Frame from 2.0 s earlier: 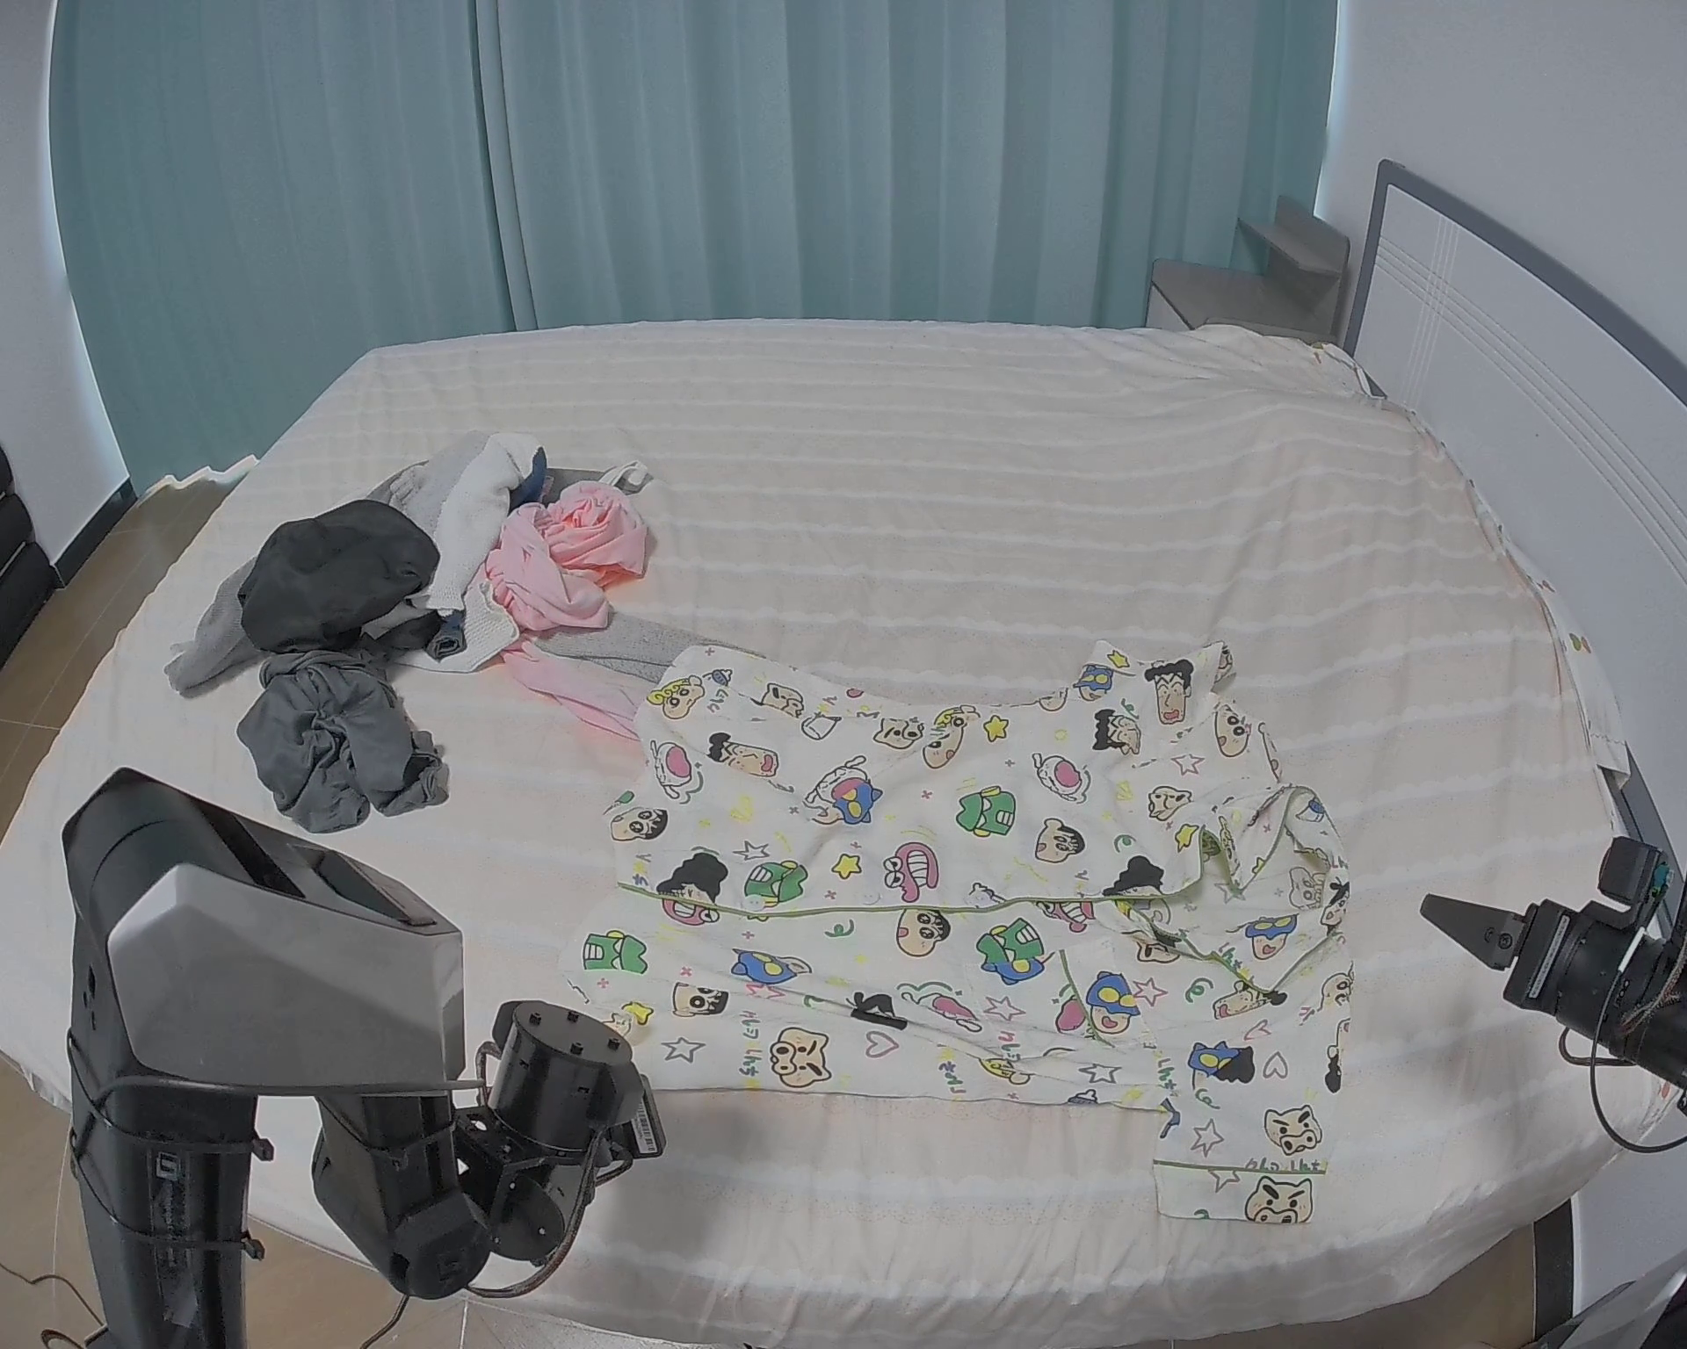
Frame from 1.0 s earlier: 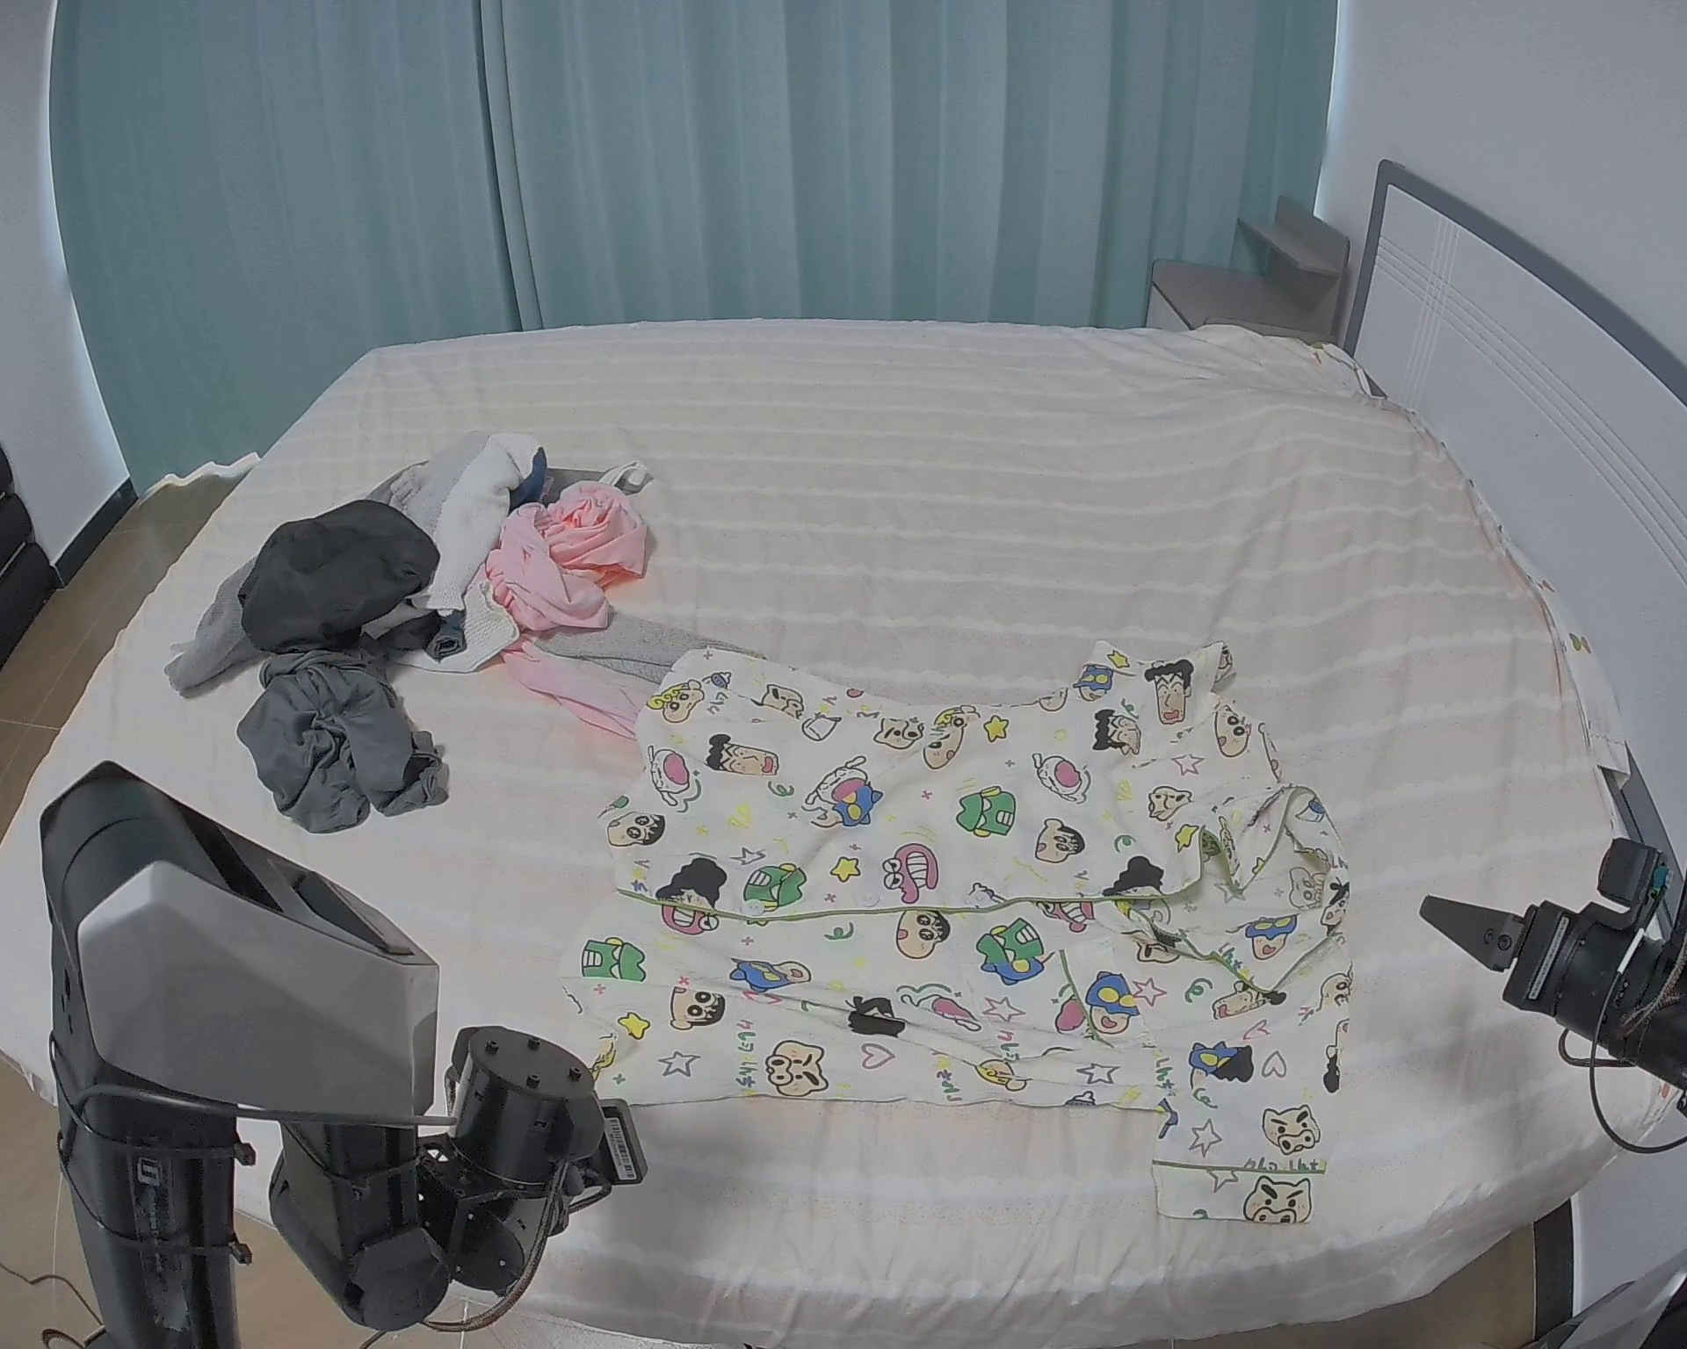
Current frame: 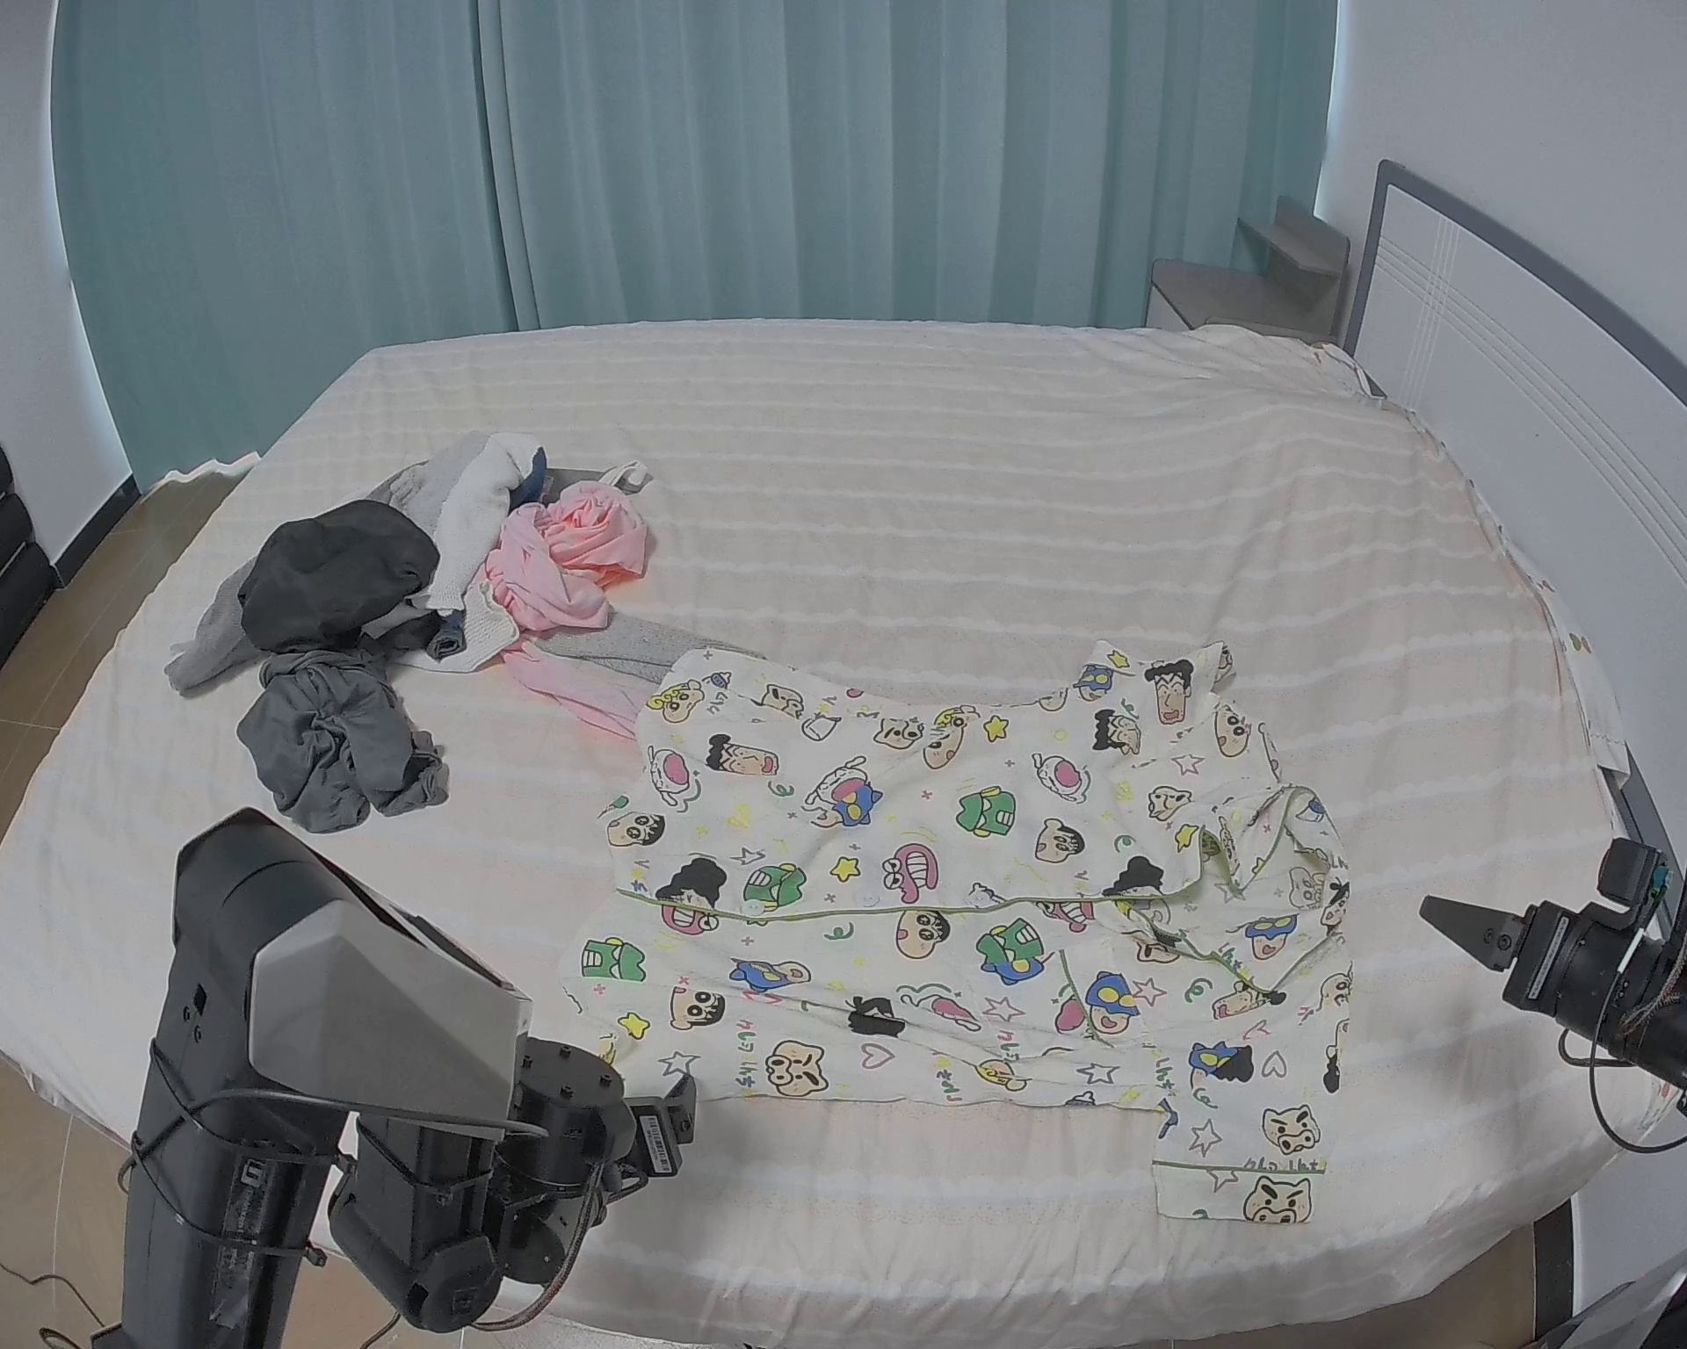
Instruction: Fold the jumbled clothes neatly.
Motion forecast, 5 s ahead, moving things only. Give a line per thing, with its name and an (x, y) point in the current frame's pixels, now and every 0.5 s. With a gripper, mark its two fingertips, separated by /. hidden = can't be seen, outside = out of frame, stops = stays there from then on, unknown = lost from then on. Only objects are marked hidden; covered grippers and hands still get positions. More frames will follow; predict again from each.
robot's left gripper: (565, 1085)/(681, 1078) (618, 1085)/(623, 1085) (587, 1117)/(593, 1118) (574, 1140)/(580, 1141) (583, 1129)/(589, 1128) (586, 1115)/(596, 1109) (551, 1140)/(645, 1080) (574, 1103)/(670, 1049) (629, 1072)/(635, 1068) (618, 1089)/(622, 1087) (609, 1100)/(613, 1097)
robot's right gripper: (1431, 889)/(1501, 912) (1430, 890)/(1501, 913) (1430, 890)/(1501, 914) (1430, 900)/(1500, 925) (1408, 1001)/(1487, 1004) (1407, 1040)/(1478, 1042) (1399, 1082)/(1467, 1079) (1397, 1088)/(1466, 1085) (1395, 1088)/(1464, 1083) (1351, 1095)/(1421, 1081) (1287, 1120)/(1362, 1111)

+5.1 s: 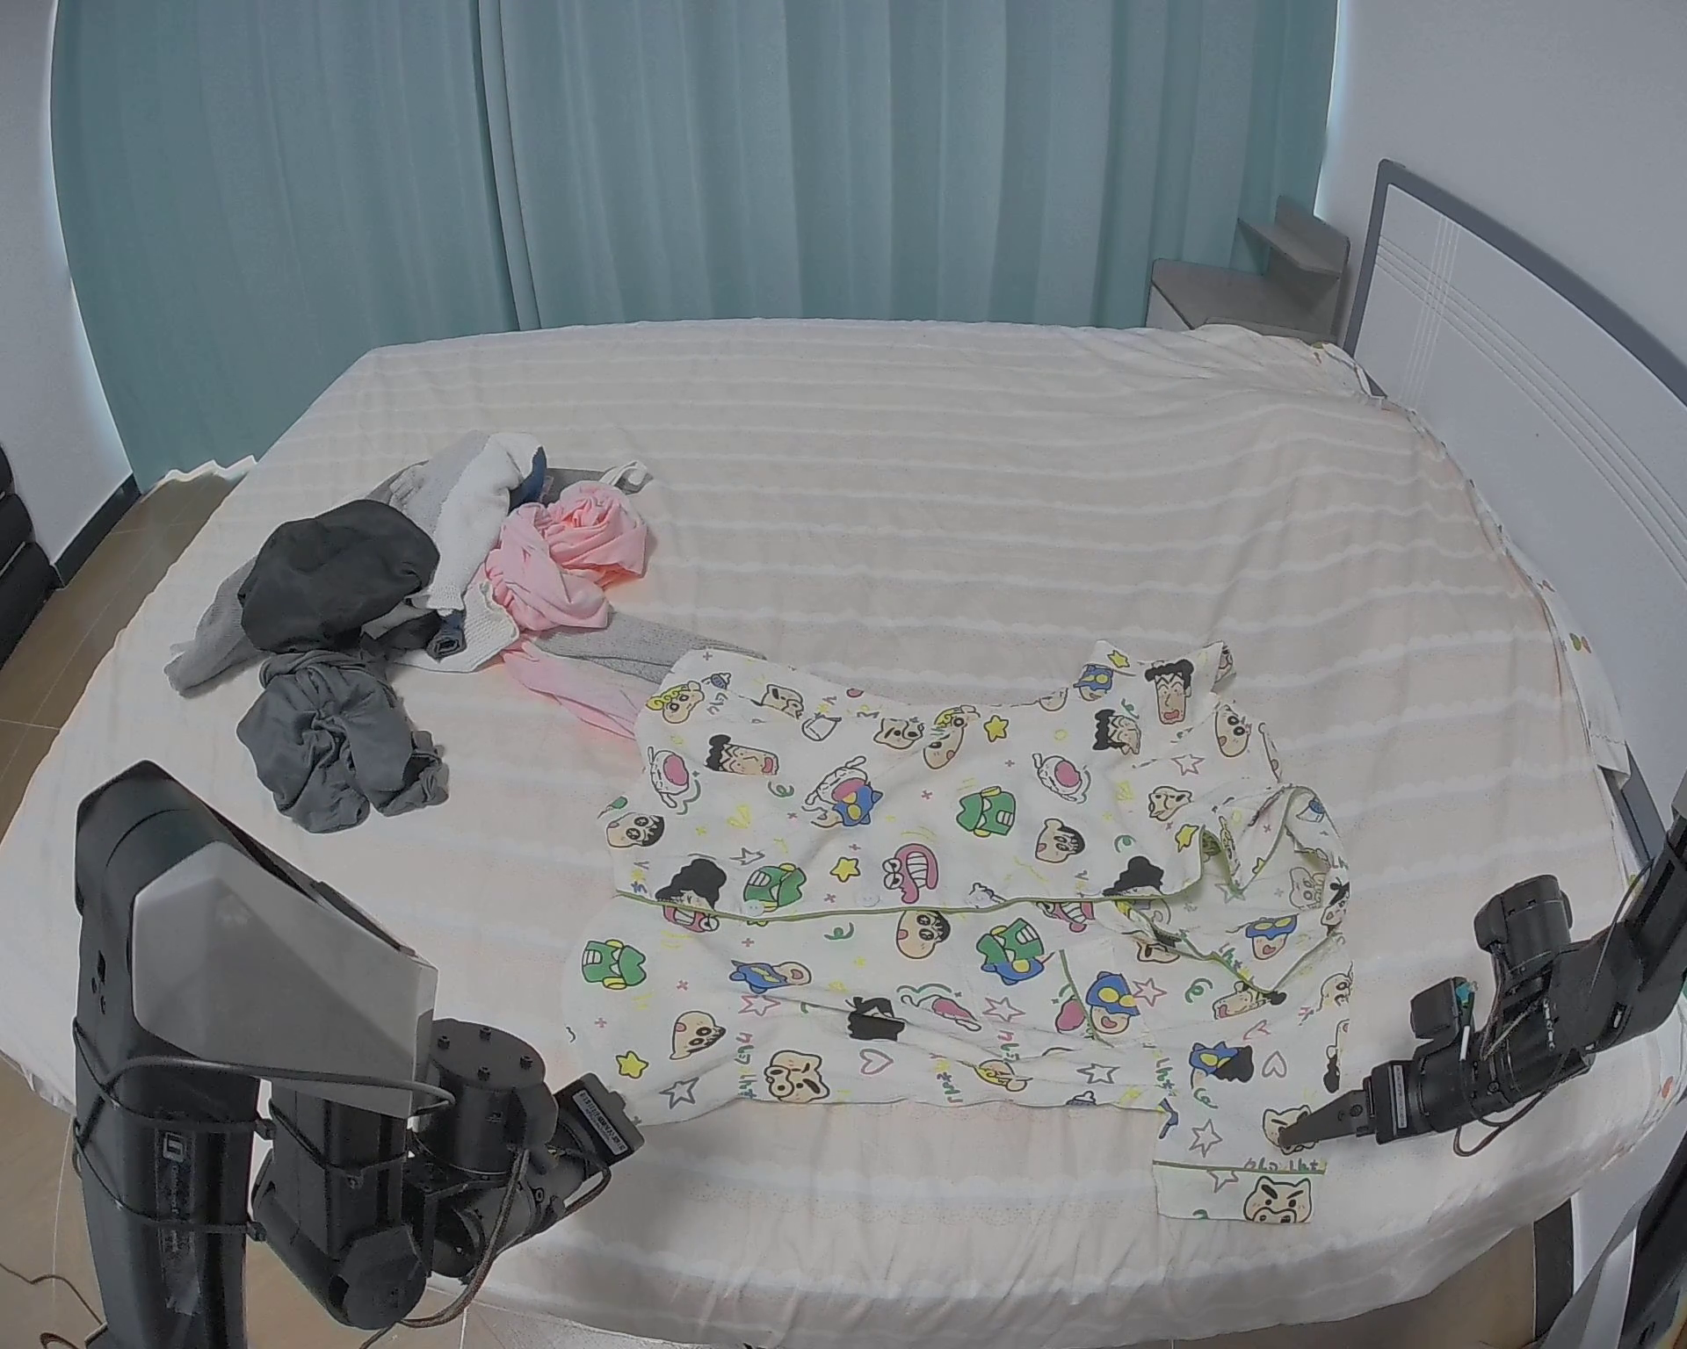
white cartoon-print pajama shirt: (978, 912) (978, 912) (978, 912) (978, 915) (979, 919) (985, 926) (993, 936) stops
robot's left gripper: (609, 1099)/(613, 1097) (609, 1100)/(613, 1097) (608, 1099)/(612, 1097) (605, 1123)/(609, 1121) (586, 1128)/(590, 1126) (593, 1133)/(597, 1131) (592, 1163)/(596, 1162) (592, 1164)/(597, 1162) (582, 1135)/(587, 1133) (586, 1116)/(591, 1113) (590, 1104)/(594, 1102)
robot's right gripper: (1283, 1125)/(1359, 1116) (1250, 1152)/(1331, 1140) (1285, 1151)/(1289, 1150) (1307, 1148)/(1311, 1147) (1327, 1158)/(1331, 1158) (1342, 1190)/(1346, 1188) (1367, 1211)/(1371, 1209) (1362, 1218)/(1385, 1205) (1326, 1149)/(1409, 1108) (1256, 896)/(1332, 946) (1204, 719)/(1282, 770)

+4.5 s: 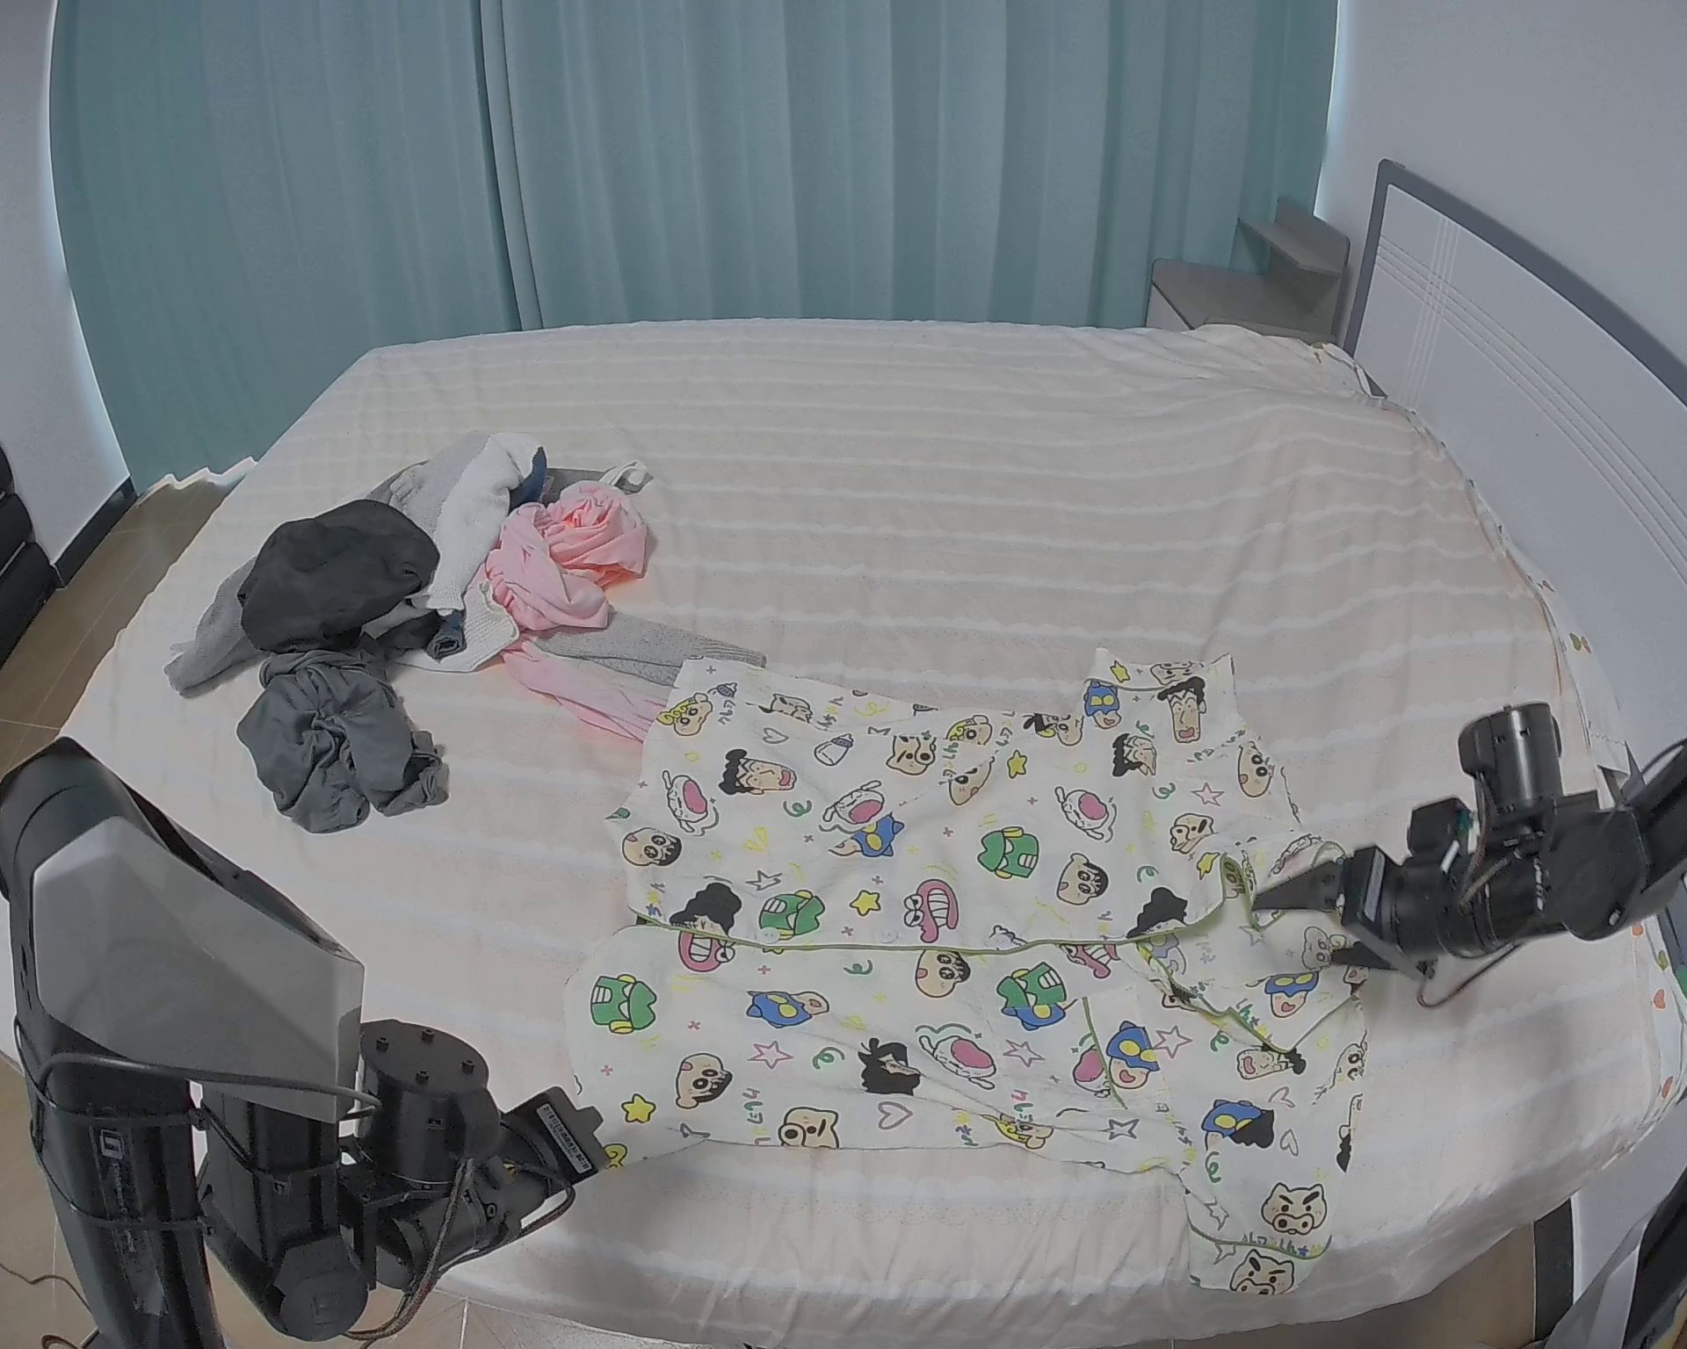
white cartoon-print pajama shirt: (994, 943) (994, 943) (994, 943) (997, 964) (1002, 1004) (1002, 1009) (1002, 1007) (1002, 1003) (1002, 1000) (1002, 998) (998, 971)
robot's left gripper: (586, 1116)/(591, 1113) (590, 1104)/(594, 1102) (574, 1059)/(578, 1056) (565, 1038)/(569, 1035) (568, 1047)/(572, 1044) (571, 1055)/(575, 1052) (571, 1057)/(575, 1054) (571, 1059)/(576, 1056) (572, 1060)/(576, 1056) (575, 1056)/(578, 1053) (593, 1065)/(597, 1062)
robot's right gripper: (1256, 896)/(1332, 946) (1204, 719)/(1282, 770) (1226, 702)/(1303, 751) (1228, 709)/(1306, 753) (1234, 735)/(1312, 775) (1235, 768)/(1310, 805) (1272, 778)/(1276, 780) (1272, 718)/(1276, 720) (1276, 697)/(1279, 698) (1262, 702)/(1338, 737) (1319, 791)/(1393, 832)

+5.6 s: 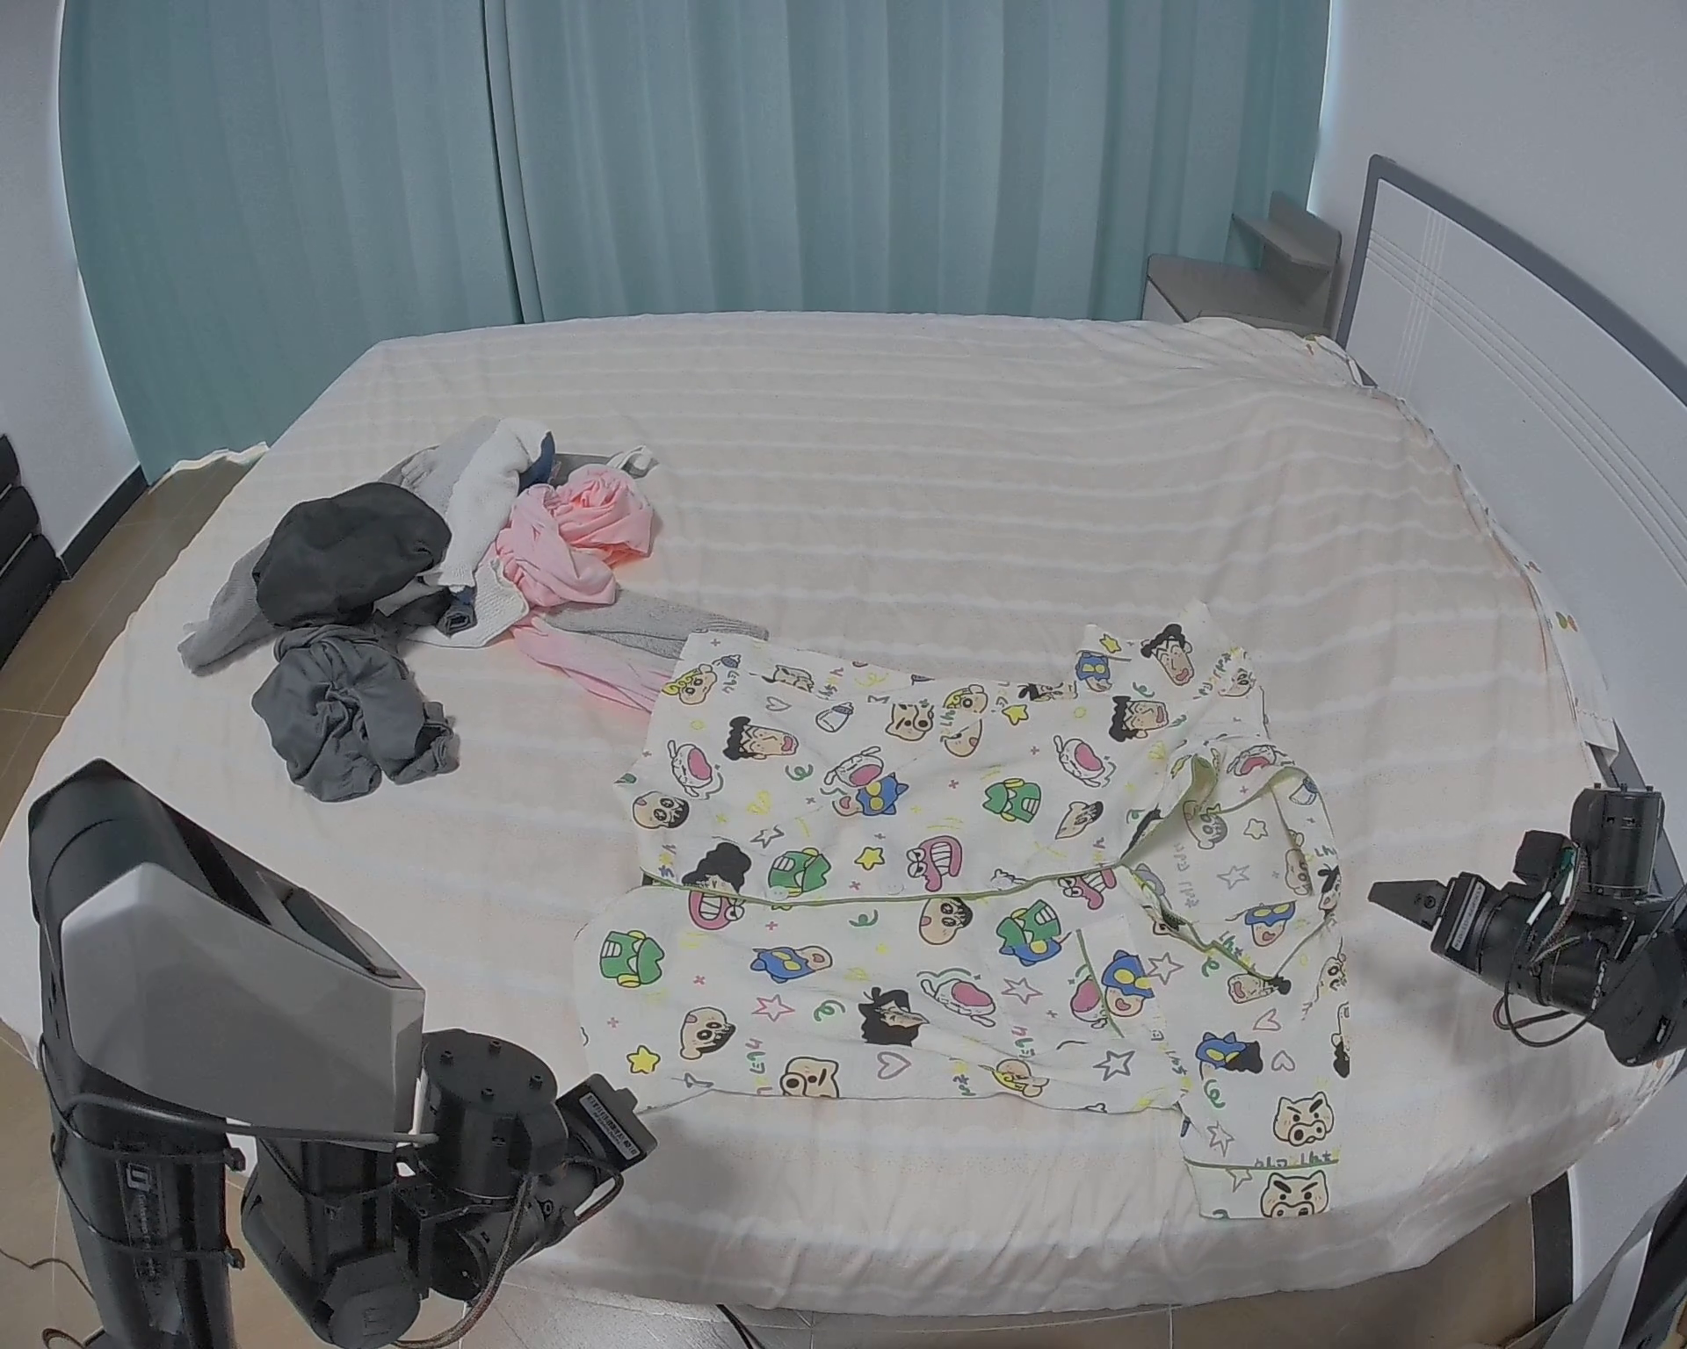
robot's left gripper: (621, 1094)/(625, 1092) (619, 1102)/(624, 1100) (587, 1090)/(617, 1079) (532, 1126)/(647, 1088) (583, 1102)/(698, 1066) (614, 1077)/(726, 1047) (657, 1057)/(662, 1056) (629, 1058)/(634, 1056) stops
robot's right gripper: (1377, 878)/(1446, 919) (1385, 882)/(1454, 920) (1383, 887)/(1452, 925) (1384, 893)/(1452, 931) (1387, 895)/(1455, 933) (1387, 905)/(1455, 942) (1371, 972)/(1444, 996) (1338, 1055)/(1415, 1071) (1277, 1100)/(1363, 1103) (1242, 1134)/(1330, 1131) (1228, 1143)/(1296, 1143)

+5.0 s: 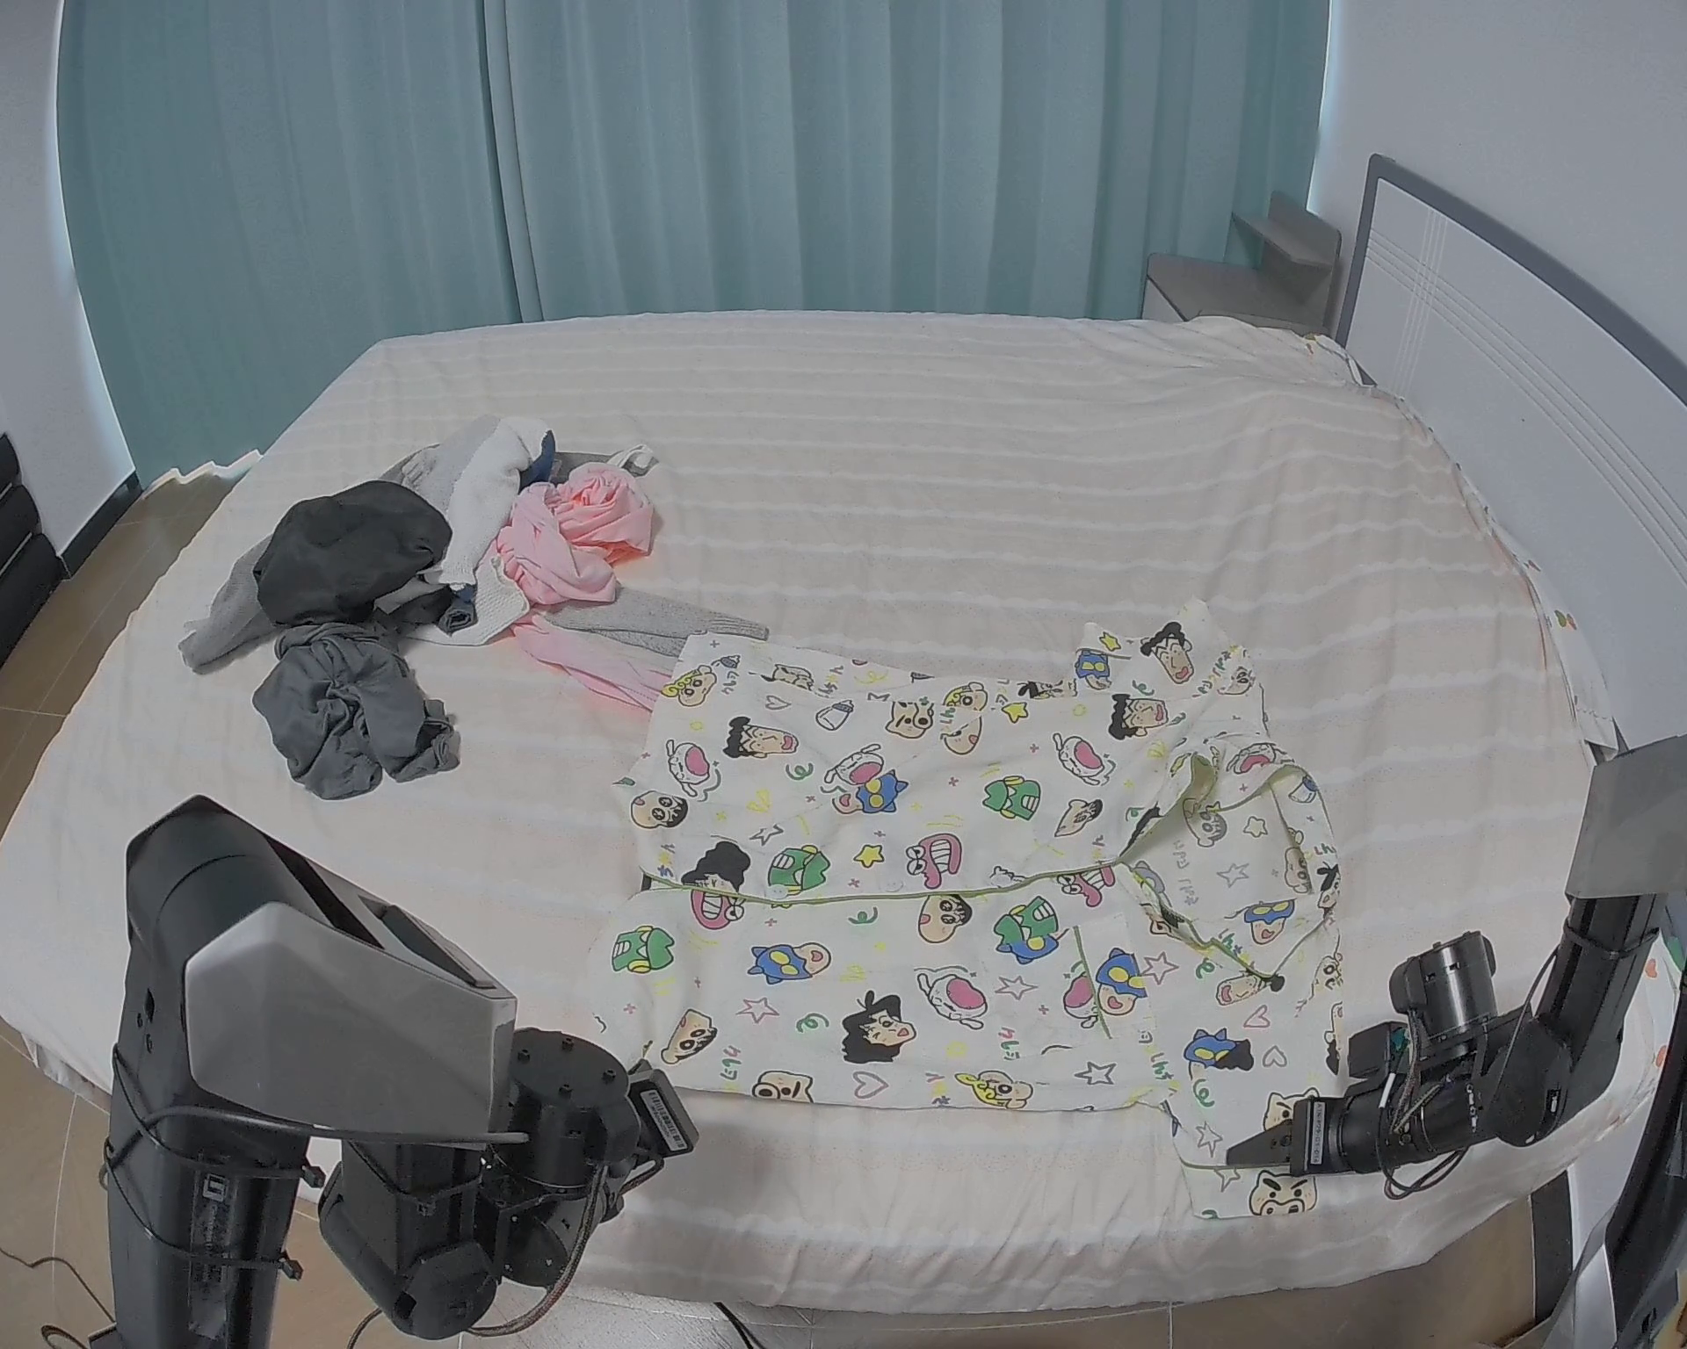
white cartoon-print pajama shirt: (988, 898) (988, 906) (985, 932) (982, 955) (981, 959) (978, 930) (978, 893) (977, 879) (976, 871) stops
robot's left gripper: (636, 1064)/(641, 1063) (628, 1092)/(633, 1091) (613, 1133)/(618, 1133) (599, 1158)/(604, 1158) (595, 1162)/(601, 1161) (600, 1071)/(605, 1070) (619, 974)/(624, 972) (617, 928)/(622, 926) (649, 887)/(654, 885) (625, 888)/(709, 853) (545, 888)/(649, 835)
robot's right gripper: (1228, 1143)/(1296, 1143) (1278, 1164)/(1283, 1164) (1298, 1198)/(1303, 1197) (1300, 1226)/(1305, 1224) (1304, 1218)/(1309, 1216) (1313, 1111)/(1318, 1110) (1312, 987)/(1317, 987) (1297, 918)/(1301, 919) (1298, 896)/(1303, 897) stops

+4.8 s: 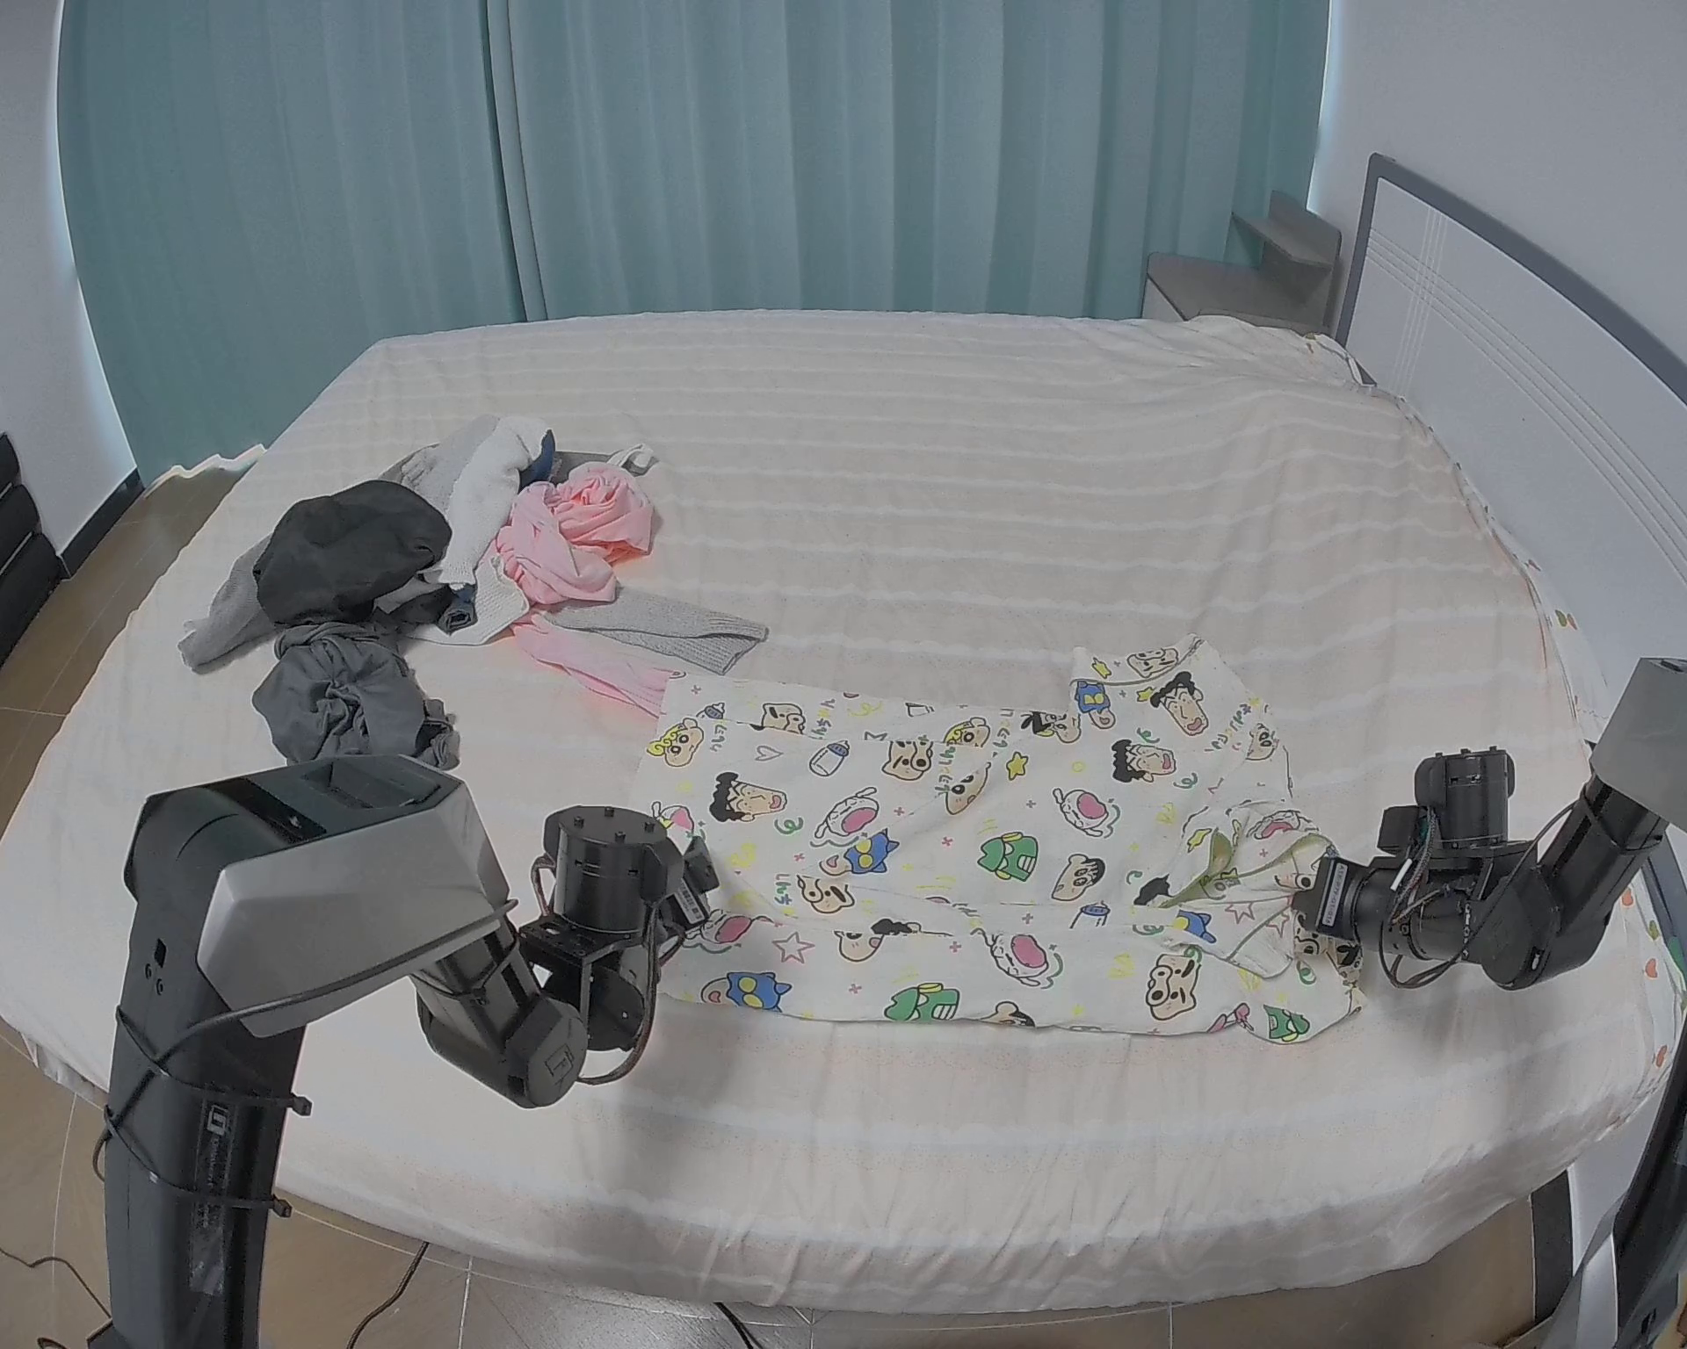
robot's left gripper: (581, 889)/(687, 839) (502, 901)/(605, 842) (427, 868)/(520, 778) (360, 814)/(441, 703) (345, 809)/(422, 695) (347, 812)/(424, 699) (349, 816)/(426, 704) stops
robot's right gripper: (1297, 886)/(1301, 888) (1290, 874)/(1309, 880) (1283, 835)/(1361, 875) (1287, 890)/(1367, 938) (1211, 930)/(1302, 967) (1184, 922)/(1275, 958) (1189, 918)/(1263, 947) (1228, 934)/(1233, 935) (1244, 903)/(1249, 904) (1233, 908)/(1238, 909) (1217, 967)/(1222, 967)

